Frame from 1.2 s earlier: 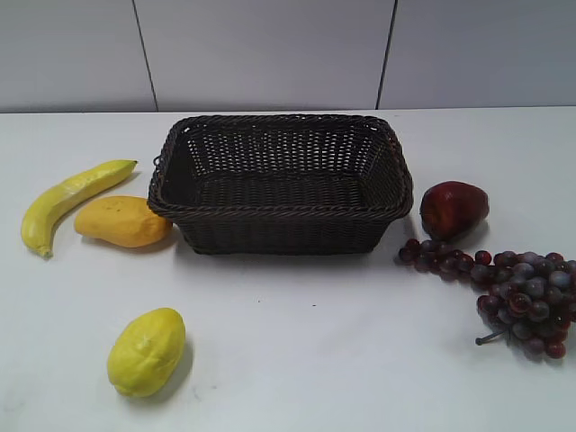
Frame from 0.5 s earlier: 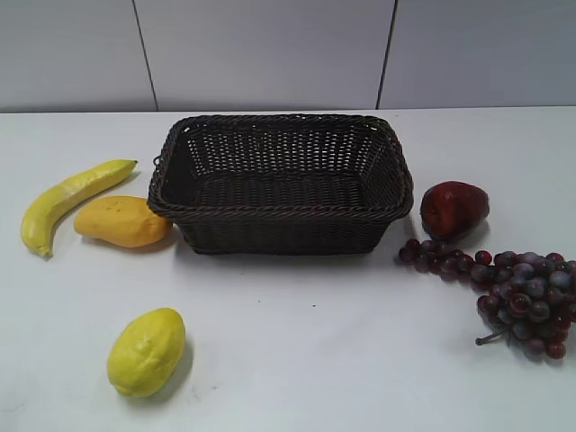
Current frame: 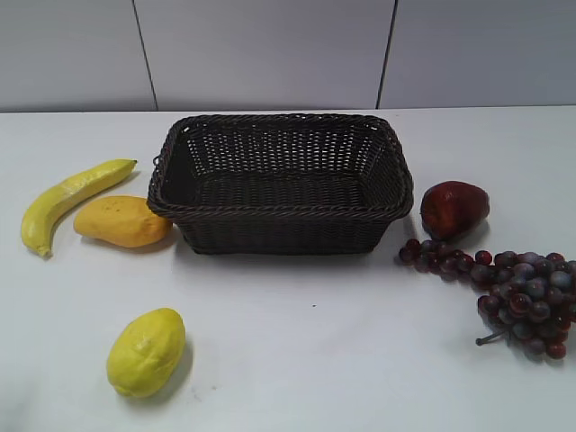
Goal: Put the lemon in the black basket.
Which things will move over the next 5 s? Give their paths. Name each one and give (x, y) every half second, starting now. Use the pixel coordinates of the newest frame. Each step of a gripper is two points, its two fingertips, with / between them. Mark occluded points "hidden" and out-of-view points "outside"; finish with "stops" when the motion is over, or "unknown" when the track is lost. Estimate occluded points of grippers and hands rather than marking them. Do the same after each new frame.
yellow lemon: (147, 352) (147, 352) (150, 353) (173, 329) (208, 192) (252, 129) (271, 186) (270, 194) (265, 193) stops
robot's left gripper: outside outside/(21, 279) (150, 315)/(183, 340) (165, 336)/(196, 360) (213, 165)/(243, 187) (267, 85)/(299, 103) (266, 157)/(302, 178) (170, 57)/(208, 71) outside/(44, 57) outside outside

